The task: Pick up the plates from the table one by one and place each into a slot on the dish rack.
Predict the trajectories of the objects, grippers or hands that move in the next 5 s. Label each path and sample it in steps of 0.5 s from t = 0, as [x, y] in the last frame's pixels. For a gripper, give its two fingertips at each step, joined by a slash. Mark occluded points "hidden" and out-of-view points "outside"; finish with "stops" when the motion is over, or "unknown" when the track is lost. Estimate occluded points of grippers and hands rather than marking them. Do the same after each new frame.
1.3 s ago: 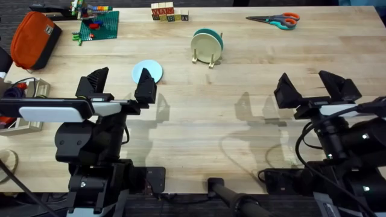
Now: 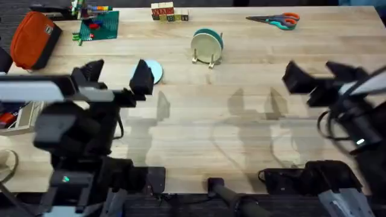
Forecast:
robot's left gripper: [102, 60]/[138, 59] [98, 40]/[136, 39] [104, 16]/[142, 13] [131, 29]/[163, 24] [140, 32]/[156, 29] [148, 31]/[148, 31] [133, 31]/[133, 31] [111, 30]/[111, 30] [118, 38]/[118, 38] [123, 47]/[123, 47] [123, 56]/[123, 56]
robot's right gripper: [294, 63]/[328, 64] [298, 17]/[333, 21] [295, 1]/[328, 5] [293, 5]/[327, 9] [292, 9]/[326, 13] stops

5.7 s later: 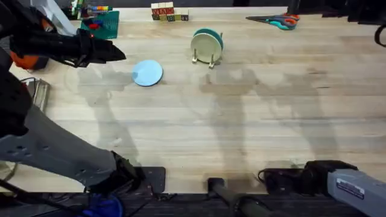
robot's left gripper: [123, 55]/[123, 55] [128, 64]/[128, 64] [132, 69]/[132, 69] [136, 70]/[136, 70] [136, 70]/[136, 70] [140, 71]/[140, 71] stops
robot's right gripper: [292, 10]/[325, 13] [292, 9]/[326, 12] [292, 9]/[326, 12] [292, 9]/[326, 12] [292, 9]/[326, 12] [292, 9]/[326, 12] [292, 9]/[326, 12] [254, 18]/[284, 16] [190, 46]/[218, 43] [158, 46]/[187, 42] [149, 62]/[175, 58]

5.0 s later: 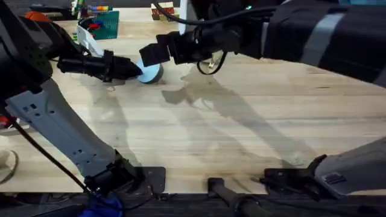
robot's left gripper: [140, 71]/[140, 71] [140, 71]/[140, 71] [140, 71]/[140, 71] [140, 71]/[140, 71] [140, 71]/[140, 71] [140, 71]/[140, 71] [140, 71]/[140, 71] [140, 71]/[140, 71] [140, 71]/[140, 71] [139, 70]/[139, 70] [130, 58]/[130, 58]
robot's right gripper: [149, 62]/[175, 58] [149, 58]/[176, 60] [148, 60]/[173, 64] [153, 63]/[177, 70] [151, 61]/[174, 70] [143, 59]/[165, 68] [141, 59]/[163, 68] [144, 65]/[158, 70] [152, 68]/[154, 69] stops

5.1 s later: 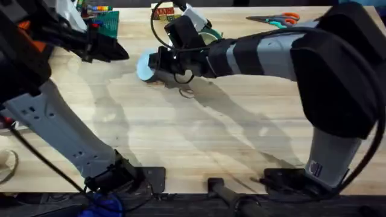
light blue plate: [147, 65] [149, 57] [148, 48] [169, 32] [189, 15] [221, 1] [235, 0] [234, 0] hidden hidden hidden
robot's left gripper: [127, 55]/[127, 55] [107, 41]/[107, 41] [92, 39]/[92, 39] [81, 43]/[112, 36] stops
robot's right gripper: [154, 65]/[154, 65] [155, 57]/[155, 57] [155, 48]/[155, 48] [171, 38]/[171, 38] [195, 14]/[195, 14] outside outside outside outside outside outside

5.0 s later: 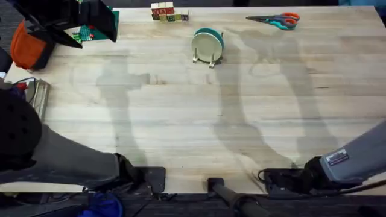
light blue plate: hidden hidden hidden [236, 0] [235, 0] [232, 5] [226, 13] [222, 8] [216, 1] [215, 4] [216, 7]
robot's right gripper: outside outside outside outside outside [236, 0]/[236, 0] [234, 10]/[234, 10] [231, 2]/[231, 2] outside [222, 1]/[222, 1] [223, 4]/[223, 4]

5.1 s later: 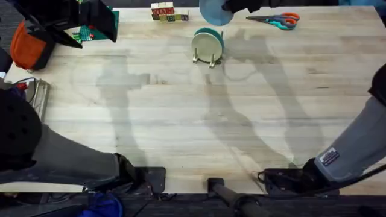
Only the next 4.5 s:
light blue plate: [217, 8] [215, 17] [214, 21] [214, 29] [213, 34] stops
robot's right gripper: [224, 5]/[224, 5] [222, 14]/[222, 14] [220, 20]/[220, 20] [220, 23]/[220, 23] [219, 31]/[219, 31] [218, 33]/[220, 30] [218, 34]/[221, 29] [218, 33]/[221, 28] [227, 10]/[231, 4] [235, 17]/outside

